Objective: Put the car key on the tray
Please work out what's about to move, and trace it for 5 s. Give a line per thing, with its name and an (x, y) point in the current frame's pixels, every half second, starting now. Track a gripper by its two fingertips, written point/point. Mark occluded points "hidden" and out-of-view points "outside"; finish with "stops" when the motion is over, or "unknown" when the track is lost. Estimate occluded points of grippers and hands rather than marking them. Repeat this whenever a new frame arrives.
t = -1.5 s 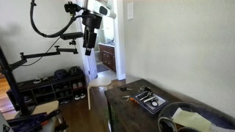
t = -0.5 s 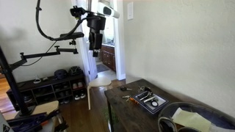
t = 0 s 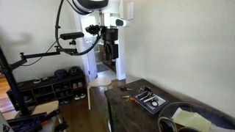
gripper: (113, 66)/(108, 60) (122, 74)/(117, 68) (123, 74)/(118, 68) (125, 75)/(120, 69) (128, 80)/(126, 74) (127, 83)/(127, 77) (125, 84)/(127, 78) (125, 85)/(127, 79) (124, 88)/(126, 82) (124, 90)/(126, 84) (124, 93)/(126, 88)

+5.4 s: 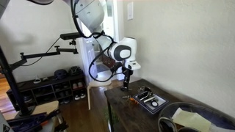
black car key: (125, 89) (126, 88) (127, 86) (133, 82) (142, 84) (146, 86) (148, 89) (149, 91) (147, 93) stops
gripper: (126, 91)/(127, 88) (127, 89)/(127, 89) (130, 87)/(130, 86) (136, 83)/(137, 82) (146, 85)/(146, 84) (149, 87)/(150, 87) (151, 90)/(151, 89) (153, 91)/(153, 91) (151, 92)/(152, 88) (144, 85)/(146, 78) (131, 76)/(133, 71)

